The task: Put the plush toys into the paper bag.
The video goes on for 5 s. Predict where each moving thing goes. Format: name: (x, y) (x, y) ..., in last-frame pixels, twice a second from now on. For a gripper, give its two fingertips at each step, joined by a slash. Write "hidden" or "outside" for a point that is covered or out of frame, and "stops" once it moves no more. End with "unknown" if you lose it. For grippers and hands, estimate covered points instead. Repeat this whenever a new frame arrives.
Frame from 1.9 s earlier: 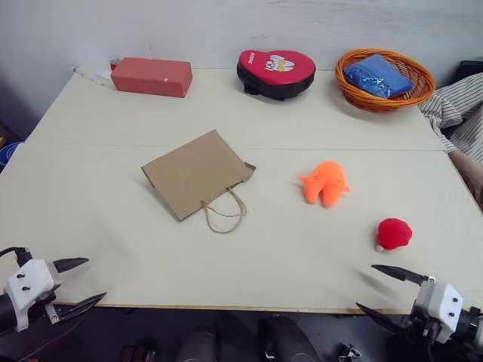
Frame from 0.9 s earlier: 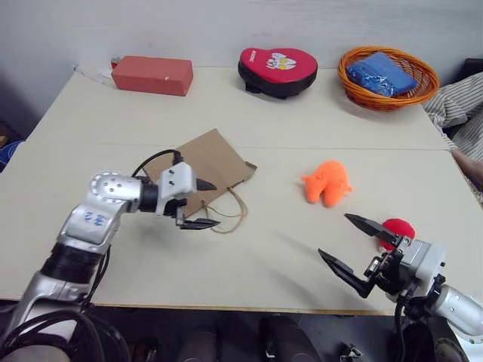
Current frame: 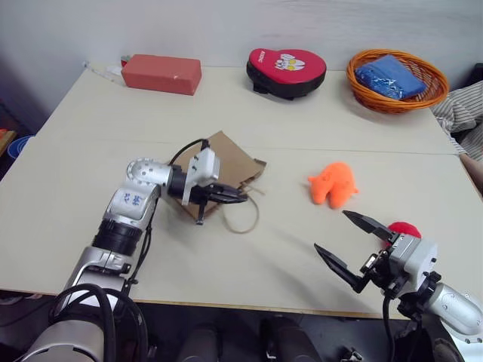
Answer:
brown paper bag: (212, 176) (239, 205) (239, 205) (241, 207) (239, 207) (236, 207) (232, 206) (231, 202) (230, 198) stops
orange plush toy: (328, 182) (328, 182) (328, 182) (328, 182) (328, 182) (328, 182) (328, 182) (328, 182) (328, 182) (324, 178) (293, 210)
left gripper: (247, 196)/(248, 200) (288, 199)/(287, 204) (288, 195)/(286, 199) (289, 183)/(288, 188) (277, 172)/(276, 176) (265, 161)/(264, 165) (258, 155)/(257, 159) (261, 162)/(261, 166) (265, 168)/(264, 172) stops
right gripper: (342, 210)/(314, 243) (313, 217)/(298, 238) (276, 211)/(267, 223) (239, 207)/(236, 211) (240, 210)/(238, 213) (241, 213)/(240, 216) (255, 208)/(249, 215) (307, 198)/(291, 211) (359, 188)/(333, 207) (340, 177)/(332, 185) (306, 205)/(302, 212)

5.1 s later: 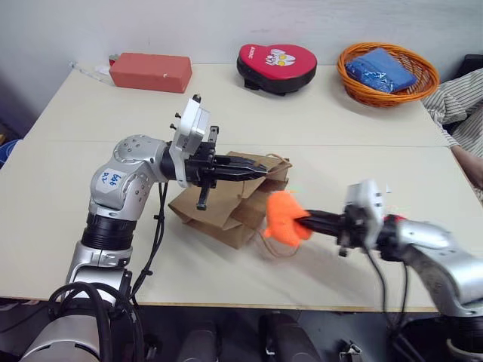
orange plush toy: (286, 219) (248, 201) (244, 206) (248, 210) (249, 212) (251, 214) (249, 212) (250, 208) (251, 205) stops
red plush toy: (396, 234) (396, 234) (396, 234) (396, 234) (398, 233) (382, 227) (279, 211) (265, 212) (251, 213) (245, 214) (243, 213)
left gripper: (267, 169)/(266, 173) (275, 173)/(274, 177) (275, 172)/(275, 176) (272, 175)/(270, 179) (273, 179)/(272, 182) (274, 178)/(272, 181) (272, 175)/(271, 179) (272, 174)/(271, 177) (272, 172)/(272, 176) stops
right gripper: (299, 212)/(295, 219) (253, 189)/(251, 195) (255, 179)/(247, 195) (382, 196)/(358, 219) (434, 234)/(402, 249) (380, 218)/(368, 229) (282, 205)/(277, 216) (294, 208)/(287, 222) (306, 211)/(297, 228) (318, 225)/(307, 239) (316, 234)/(308, 243)

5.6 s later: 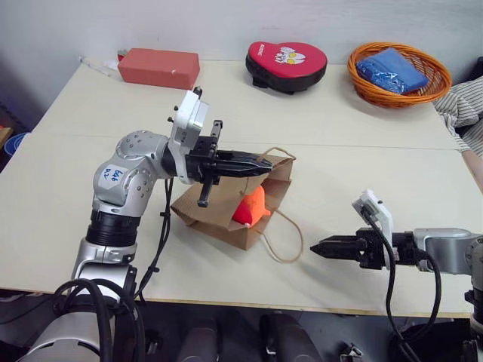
brown paper bag: (234, 199) (239, 198) (245, 197) (262, 185) (266, 167) (255, 168) (253, 169) (252, 169) (251, 169) (260, 179) (262, 211)
orange plush toy: (251, 202) (255, 201) (260, 199) (274, 185) (272, 168) (261, 169) (258, 169) (257, 169) (254, 166) (262, 177) (264, 212)
red plush toy: (241, 213) (246, 211) (250, 210) (260, 196) (258, 177) (247, 180) (244, 179) (244, 179) (240, 178) hidden hidden
left gripper: (272, 164)/(272, 168) (270, 157)/(269, 161) (267, 152)/(267, 156) (262, 134)/(262, 138) (241, 113)/(242, 122) (213, 131)/(221, 153) (181, 160)/(198, 191) (218, 174)/(242, 200) (225, 170)/(250, 189) (234, 181)/(239, 189) (224, 197)/(226, 201)
right gripper: (312, 246)/(309, 249) (310, 236)/(308, 238) (310, 209)/(308, 211) (319, 159)/(318, 162) (314, 127)/(313, 130) (306, 165)/(303, 170) (307, 198)/(304, 207) (252, 202)/(250, 205) (242, 202)/(241, 205) (256, 206)/(254, 209) (317, 221)/(315, 224)

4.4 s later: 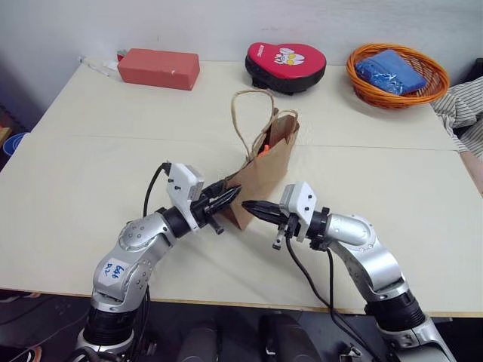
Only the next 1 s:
brown paper bag: (260, 170) (262, 211) (261, 210)
orange plush toy: (261, 168) (264, 212) (263, 212)
left gripper: (235, 177)/(241, 186) (226, 196)/(229, 200) (214, 201)/(216, 205)
right gripper: (243, 202)/(241, 205) (308, 220)/(306, 223) (352, 224)/(350, 227)

